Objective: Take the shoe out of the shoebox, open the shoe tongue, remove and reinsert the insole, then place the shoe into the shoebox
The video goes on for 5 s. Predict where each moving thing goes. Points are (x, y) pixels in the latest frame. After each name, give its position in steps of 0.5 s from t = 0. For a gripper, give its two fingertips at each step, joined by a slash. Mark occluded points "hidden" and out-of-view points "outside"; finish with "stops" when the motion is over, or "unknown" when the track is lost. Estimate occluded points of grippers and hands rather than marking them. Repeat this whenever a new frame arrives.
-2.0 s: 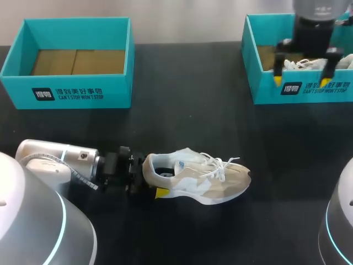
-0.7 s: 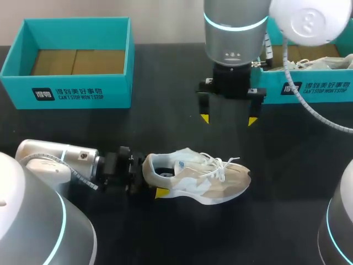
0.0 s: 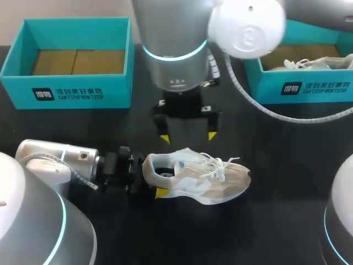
robot's right gripper: (172, 143)/(208, 140) (159, 151)/(195, 147) (160, 163)/(192, 157) (166, 172)/(196, 163) (167, 174)/(196, 165) (170, 174)/(199, 165) (176, 174)/(205, 165) (175, 176)/(204, 167) (183, 175)/(211, 164) (188, 173)/(215, 164) (187, 172)/(209, 166)

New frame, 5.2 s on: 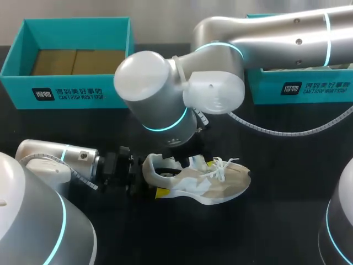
robot's right gripper: (193, 171)/(208, 167) (198, 167)/(206, 165) (198, 169)/(199, 169) (209, 167)/(210, 167) (212, 168)/(213, 168) (226, 169)/(227, 170) (230, 171)/(231, 171) (232, 175)/(235, 176) (239, 169)/(249, 172) (243, 145)/(255, 145) (232, 125)/(244, 119)

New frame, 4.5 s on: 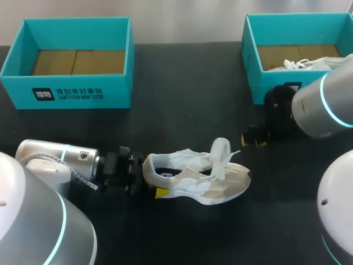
robot's right gripper: (243, 145)/(255, 145) (232, 125)/(244, 119) (219, 119)/(219, 119) (199, 120)/(199, 120) (175, 134)/(175, 134) (172, 138)/(172, 138) (166, 152)/(166, 152) (168, 156)/(168, 156) (170, 167)/(170, 167) (172, 171)/(172, 171) (184, 176)/(184, 176)

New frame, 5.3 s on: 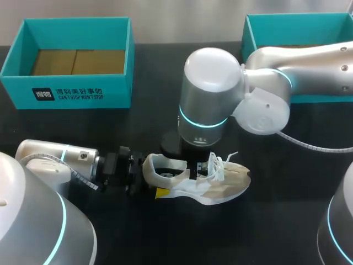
black insole with white logo: (195, 180) (195, 180) (195, 180) (196, 180) (196, 180) (197, 178) (200, 174) (196, 172) (185, 169) (177, 168) (175, 167)
robot's right gripper: (190, 176)/(190, 176) (191, 181)/(192, 172) (190, 189)/(190, 177) (191, 193)/(191, 185) (190, 187)/(190, 187) (194, 179)/(194, 178) (199, 171)/(199, 171) (192, 165)/(192, 165) (178, 164)/(178, 164) (169, 164)/(167, 160) (175, 167)/(168, 149)

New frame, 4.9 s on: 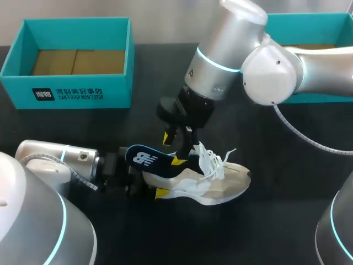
black insole with white logo: (175, 167) (175, 167) (175, 167) (175, 167) (176, 167) (176, 167) (174, 166) (162, 153) (154, 135) (149, 118) (161, 111)
robot's right gripper: (174, 166)/(167, 149) (173, 168)/(168, 146) (172, 165)/(168, 147) (170, 165)/(168, 151) (168, 170)/(166, 158) (165, 172)/(164, 166) (163, 168)/(163, 167) (153, 156)/(152, 155) (149, 140)/(148, 139) (137, 117)/(137, 117) (153, 105)/(153, 104)

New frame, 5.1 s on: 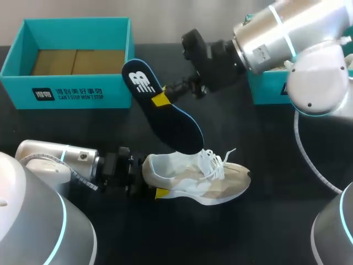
black insole with white logo: (164, 110) (164, 82) (183, 80) (205, 81) (232, 95) (243, 97) (241, 95) stops
robot's left gripper: (170, 171)/(168, 194) (170, 171)/(168, 194) (170, 171)/(168, 194) (170, 171)/(168, 194) (170, 171)/(168, 194) (170, 171)/(168, 194) (169, 168)/(168, 193) (160, 167)/(157, 193) (154, 164)/(150, 191) (154, 164)/(150, 191) (153, 166)/(146, 194)
robot's right gripper: (155, 106)/(155, 105) (158, 77)/(158, 76) (182, 78)/(182, 78) (198, 78)/(198, 77) (232, 89)/(232, 89) (240, 91)/(240, 90) (237, 88)/(237, 88) stops

